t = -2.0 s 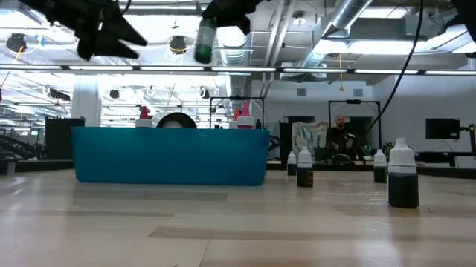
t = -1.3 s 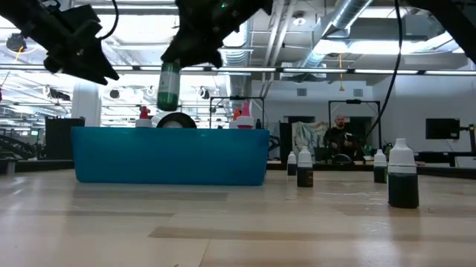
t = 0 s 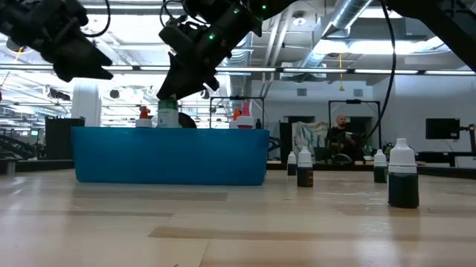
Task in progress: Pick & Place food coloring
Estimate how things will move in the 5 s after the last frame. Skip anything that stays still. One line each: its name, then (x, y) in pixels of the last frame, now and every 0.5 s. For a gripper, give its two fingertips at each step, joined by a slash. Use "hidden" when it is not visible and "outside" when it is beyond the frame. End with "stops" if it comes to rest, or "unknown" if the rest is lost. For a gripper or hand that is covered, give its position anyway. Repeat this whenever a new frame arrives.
green-capped food coloring bottle: (168, 117) (169, 121) (171, 134) (173, 142) stops
robot's left gripper: (112, 78)/(112, 65) (110, 69)/(104, 52) stops
robot's right gripper: (161, 98)/(166, 101) (161, 107)/(167, 110) (166, 120)/(172, 121) (164, 127)/(172, 129) (164, 127)/(172, 128) (163, 117)/(171, 118) (167, 119)/(175, 121) (178, 75)/(184, 78) (254, 69)/(257, 71) (267, 102)/(269, 103) (281, 97)/(284, 99)

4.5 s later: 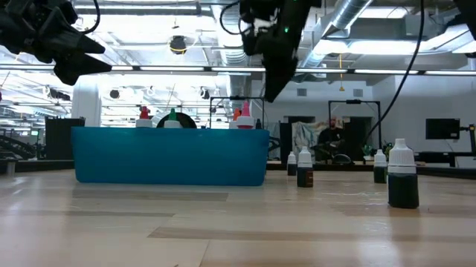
black-capped food coloring bottle: (258, 146) (258, 146) (258, 146) (258, 146) (258, 146) (258, 146) hidden (258, 146) (257, 146) (251, 128) (230, 77)
robot's right gripper: (267, 102)/(269, 103) (281, 97)/(284, 99) (264, 100)/(267, 102) (259, 122)/(263, 122) (258, 122)/(263, 123) (258, 127)/(264, 128) (251, 133)/(258, 133) (253, 150)/(259, 149) (251, 147)/(256, 146) (243, 127)/(247, 127) (226, 75)/(229, 77)

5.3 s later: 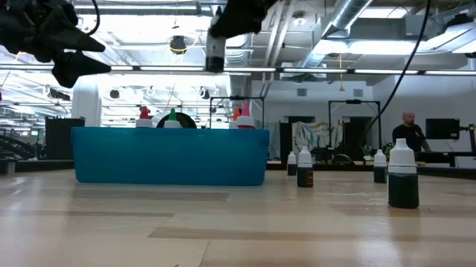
black-capped food coloring bottle: (216, 42) (212, 41) (211, 50) (211, 68) (206, 90) (202, 119) hidden hidden (196, 142) stops
robot's right gripper: (212, 37)/(215, 41) (209, 37)/(213, 43) (208, 45)/(216, 51) (209, 60)/(219, 66) (190, 93)/(202, 97) (193, 106)/(205, 109) (191, 127)/(203, 128) (190, 128)/(202, 129) (189, 128)/(201, 129) (185, 125)/(198, 125) (190, 85)/(199, 84)

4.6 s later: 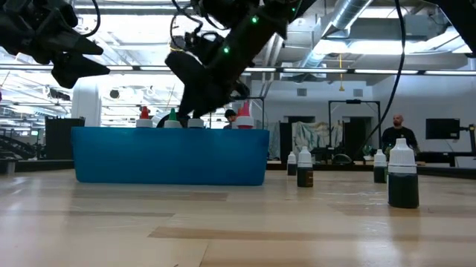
robot's left gripper: (109, 71)/(103, 53) (109, 71)/(103, 53) (109, 71)/(103, 53) (109, 71)/(103, 54) (109, 71)/(102, 54) (109, 72)/(101, 54) (109, 70)/(102, 51) (109, 71)/(102, 52) (105, 80)/(99, 62) stops
robot's right gripper: (181, 117)/(194, 117) (201, 80)/(208, 79) (269, 88)/(272, 85) (269, 92)/(273, 89) (275, 105)/(279, 101) (296, 92)/(300, 90) (340, 91)/(344, 90) (386, 103)/(387, 104) (397, 119)/(397, 121) (391, 121)/(392, 123) (386, 144)/(385, 142)

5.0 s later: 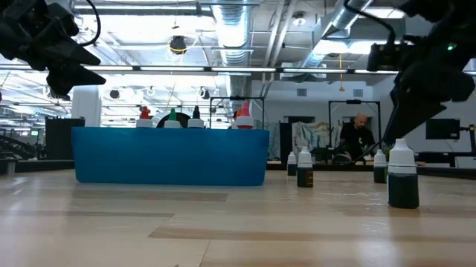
small white-capped dropper bottle: (380, 167) (376, 167) (373, 167) (373, 167) (373, 167) (379, 167) (377, 167) (364, 155) (337, 121) (306, 75) (278, 37)
robot's right gripper: (386, 144)/(385, 142) (383, 166)/(381, 163) (371, 169)/(370, 166) (363, 169)/(363, 166) (362, 168)/(362, 167) (370, 174)/(370, 172) (369, 173)/(369, 172) (359, 168)/(359, 168) (323, 126)/(322, 128) (291, 68)/(289, 73) (268, 34)/(267, 40)

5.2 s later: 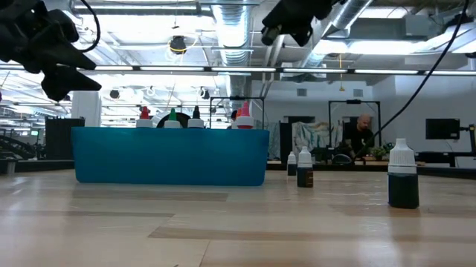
small white-capped dropper bottle: (272, 31) (220, 10) (172, 38) (165, 81) (175, 113) (182, 121) hidden hidden hidden hidden hidden
robot's left gripper: (101, 87)/(96, 68) (99, 82)/(93, 60) (97, 78)/(87, 54) (94, 77)/(82, 52) (94, 78)/(81, 54) stops
robot's right gripper: (264, 28)/(263, 34) (211, 9)/(213, 14) (157, 41)/(162, 45) (157, 88)/(163, 90) (164, 114)/(170, 116) (175, 125)/(181, 125) (176, 131)/(182, 132) (180, 150)/(186, 150) (179, 158)/(187, 158) stops

